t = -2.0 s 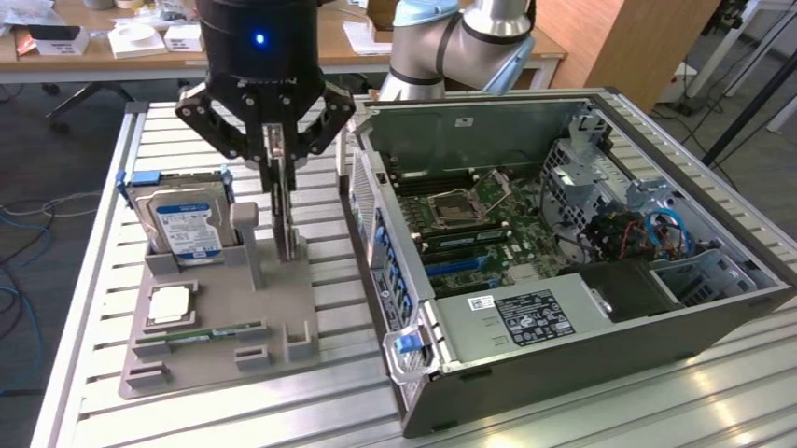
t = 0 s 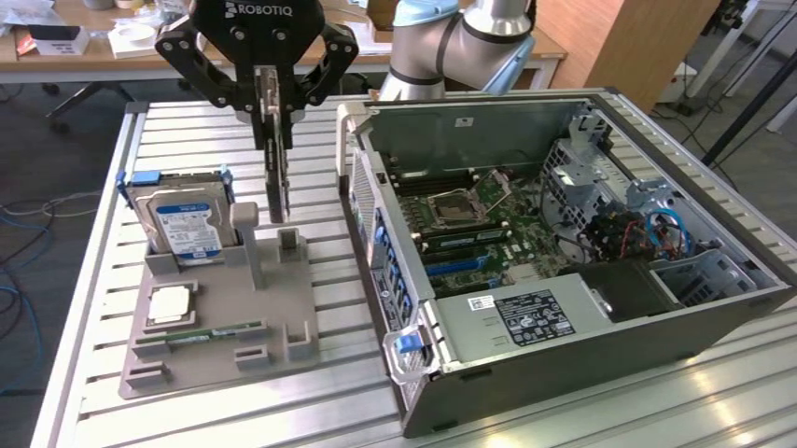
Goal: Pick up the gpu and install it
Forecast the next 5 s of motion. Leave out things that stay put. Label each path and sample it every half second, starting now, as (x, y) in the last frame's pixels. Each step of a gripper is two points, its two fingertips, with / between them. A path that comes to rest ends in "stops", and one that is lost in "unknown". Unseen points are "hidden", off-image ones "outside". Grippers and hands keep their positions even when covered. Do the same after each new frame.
graphics card: (274, 149) (277, 149) (280, 149) (286, 149) (302, 149) (319, 149) (341, 148) (358, 147) (374, 146) (391, 144) (409, 142)
gripper: (285, 145)/(265, 145) (285, 144)/(265, 145) (286, 144)/(267, 145) (296, 144)/(276, 144) (312, 142)/(293, 143) (328, 141)/(309, 142) (345, 140)/(326, 141) (361, 139)/(343, 139) (377, 138)/(360, 138) (394, 136)/(377, 137) (410, 135)/(393, 136)

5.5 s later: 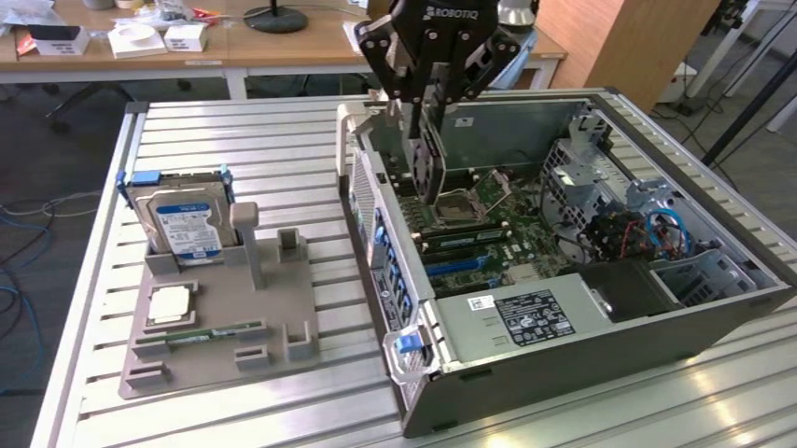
graphics card: (426, 141) (443, 139) (459, 138) (476, 136) (493, 135) (509, 134) (521, 133) (527, 132) (535, 131) stops
gripper: (427, 134)/(410, 134) (443, 132)/(427, 133) (461, 131)/(445, 131) (479, 129)/(464, 130) (497, 128)/(482, 128) (514, 126)/(500, 126) (527, 125)/(513, 125) (537, 124)/(523, 125) (547, 124)/(533, 124) stops

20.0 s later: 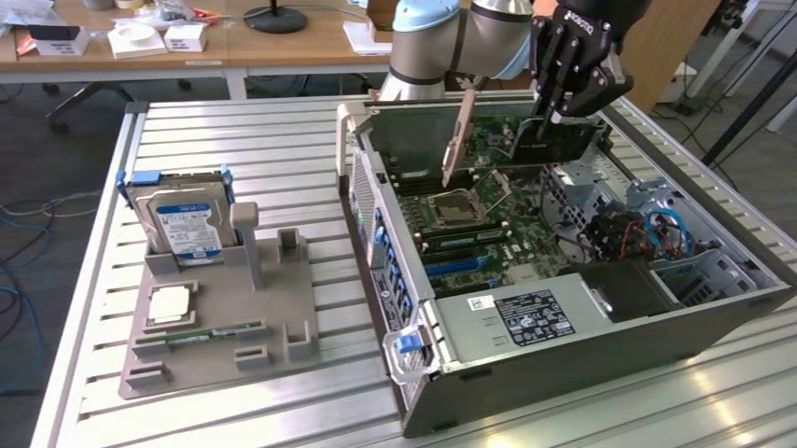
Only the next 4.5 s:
graphics card: (522, 138) (521, 141) (519, 144) (518, 147) (516, 150) (513, 153) (511, 157) (509, 161) (506, 165) (504, 168)
gripper: (536, 129)/(543, 138) (534, 134)/(541, 143) (533, 138)/(540, 147) (533, 138)/(539, 147) (530, 137)/(537, 146) (529, 138)/(535, 147) (526, 144)/(533, 153) (523, 150)/(530, 159) (521, 155)/(528, 164) (519, 160)/(525, 170)

